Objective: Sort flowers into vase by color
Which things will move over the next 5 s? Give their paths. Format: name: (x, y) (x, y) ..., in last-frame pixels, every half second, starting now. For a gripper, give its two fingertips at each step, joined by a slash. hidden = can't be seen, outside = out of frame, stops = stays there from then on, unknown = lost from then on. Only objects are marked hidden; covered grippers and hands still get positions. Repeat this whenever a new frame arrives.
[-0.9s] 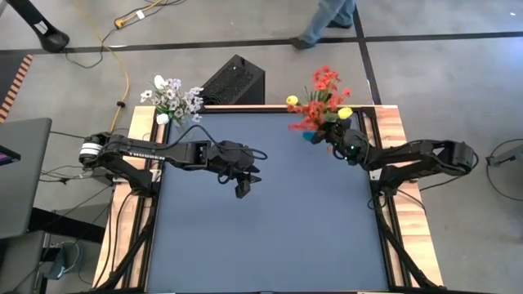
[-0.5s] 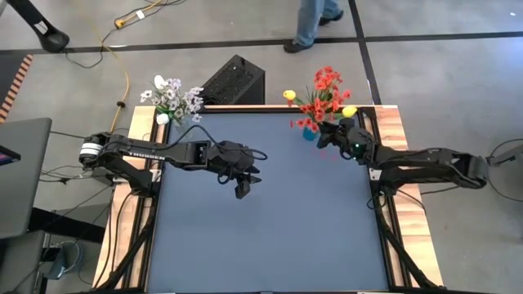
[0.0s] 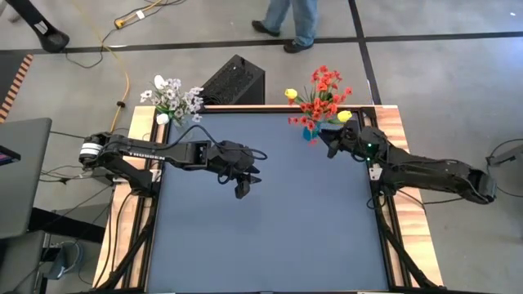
robot's left gripper: (259, 173)/(261, 180) (259, 176)/(260, 183) (252, 161)/(253, 169) (235, 147)/(237, 156) (221, 153)/(222, 160) (214, 160)/(215, 165) (210, 159)/(211, 164) (211, 161)/(212, 165) (210, 167)/(212, 172) stops
robot's right gripper: (318, 131)/(321, 129) (322, 149)/(325, 145) (318, 171)/(319, 165) (311, 186)/(310, 184) (304, 179)/(304, 179) (314, 170)/(314, 170) (324, 166)/(324, 165) (328, 161)/(328, 160) stops

